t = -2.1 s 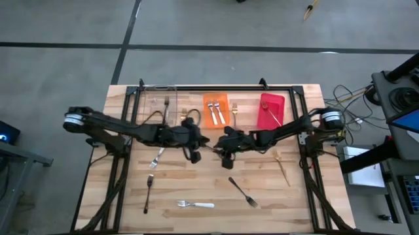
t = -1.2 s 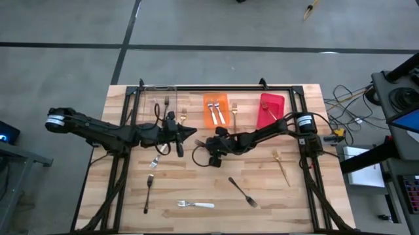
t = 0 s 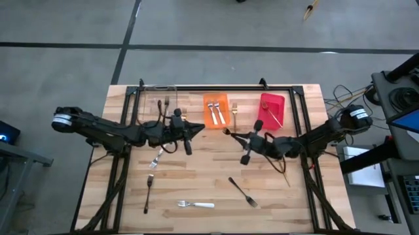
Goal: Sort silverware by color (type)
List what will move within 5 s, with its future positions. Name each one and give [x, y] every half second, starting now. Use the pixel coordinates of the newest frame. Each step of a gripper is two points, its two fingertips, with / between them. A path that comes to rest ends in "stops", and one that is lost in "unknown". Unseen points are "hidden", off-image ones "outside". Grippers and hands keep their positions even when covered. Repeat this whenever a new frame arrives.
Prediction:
black fork: [238, 137] [235, 136] [233, 134] [230, 133] [227, 133] [224, 133] stops
robot's left gripper: [205, 125]/[205, 125] [226, 127]/[228, 135] [228, 124]/[230, 128] [227, 123]/[228, 124] [227, 123]/[227, 123] [227, 123]/[227, 123] [226, 122]/[226, 122] [227, 124]/[228, 127] [223, 119]/[227, 128] [220, 121]/[224, 131] [222, 128]/[223, 136]
robot's right gripper: [231, 135]/[231, 134] [228, 131]/[228, 131] [228, 130]/[228, 130] [220, 129]/[221, 129] [219, 130]/[219, 129] [218, 131]/[221, 126] [218, 130]/[218, 129] [217, 130]/[217, 130] [220, 125]/[220, 124] [218, 127]/[218, 127] [218, 134]/[218, 133]

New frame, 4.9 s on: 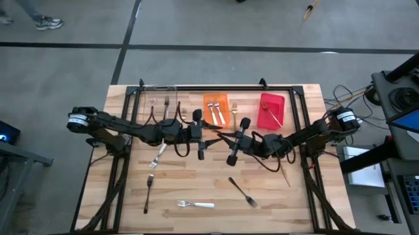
black fork: [221, 134] [221, 134] [214, 128] [204, 117] [186, 114] [169, 110] [161, 109] [159, 109] [157, 109] [157, 111] [156, 113]
robot's left gripper: [223, 128]/[224, 137] [223, 132]/[223, 133] [223, 132]/[223, 132] [208, 116]/[208, 116] [179, 99]/[179, 99] [166, 97]/[166, 97] [165, 102]/[165, 102] [163, 102]/[163, 102] [159, 102]/[159, 102] [158, 103]/[158, 103] [158, 107]/[158, 107]
robot's right gripper: [218, 133]/[218, 133] [217, 134]/[217, 134] [217, 134]/[219, 130] [221, 127]/[225, 121] [225, 123]/[228, 118] [232, 117]/[234, 112] [235, 116]/[237, 111] [236, 113]/[239, 109] stops

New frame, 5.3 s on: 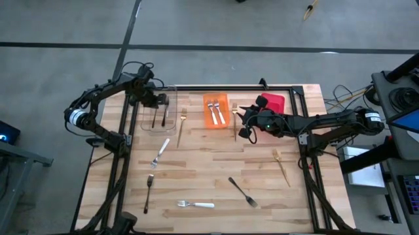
robot's left gripper: [158, 108]/[158, 108] [158, 108]/[158, 108] [159, 108]/[159, 108] [159, 108]/[159, 108] [159, 109]/[159, 109] [158, 109]/[160, 109] [159, 102]/[161, 103] [179, 101]/[181, 102] [192, 106]/[193, 108] [201, 117]/[202, 120] [200, 119]/[201, 121]
robot's right gripper: [237, 112]/[239, 107] [237, 112]/[239, 107] [237, 112]/[239, 107] [237, 112]/[239, 107] [237, 112]/[239, 107] [237, 112]/[239, 107] [237, 112]/[239, 107] [237, 119]/[239, 115] [231, 129]/[233, 126] [240, 138]/[243, 135] [235, 138]/[239, 135]

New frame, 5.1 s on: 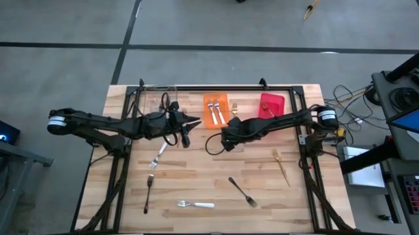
gold fork: [235, 121] [235, 121] [235, 121] [235, 121] [234, 122] [242, 136] [242, 148] stops
robot's right gripper: [234, 136]/[238, 134] [234, 131]/[239, 128] [232, 132]/[237, 128] [234, 133]/[239, 130] [237, 135]/[238, 134] [248, 144]/[248, 144] [249, 159]/[251, 157] [244, 156]/[247, 153] [236, 143]/[239, 141] [236, 147]/[239, 144] [239, 148]/[240, 147]

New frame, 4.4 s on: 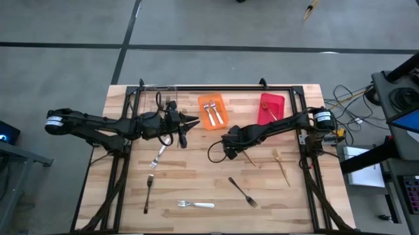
gold fork: [242, 148] [242, 148] [243, 146] [244, 143] [252, 132] [261, 118] [269, 113] [276, 110] [274, 110] stops
robot's right gripper: [237, 145]/[240, 142] [238, 148]/[240, 147] [239, 147]/[239, 147] [240, 142]/[240, 142] [245, 126]/[245, 126] [256, 116]/[257, 116] [269, 112]/[269, 112] [273, 108]/[274, 108] [274, 112]/[275, 111] stops

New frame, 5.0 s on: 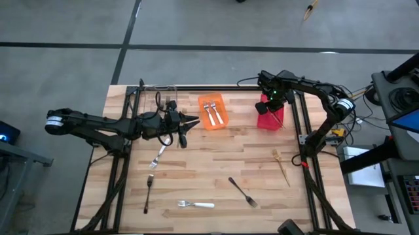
robot's left gripper: [199, 118]/[200, 120] [199, 118]/[200, 120] [199, 118]/[200, 120] [199, 118]/[200, 120] [199, 118]/[200, 120] [199, 118]/[200, 120] [199, 118]/[200, 120] [200, 130]/[200, 132] [200, 159]/[201, 160] [193, 188]/[194, 190] [188, 216]/[188, 218]
robot's right gripper: [272, 112]/[272, 112] [270, 112]/[270, 111] [268, 110]/[268, 110] [268, 110]/[269, 110] [267, 111]/[270, 110] [268, 109]/[271, 108] [261, 106]/[263, 105] [251, 121]/[252, 119] [246, 139]/[247, 137] [237, 159]/[237, 157] [221, 181]/[220, 178]

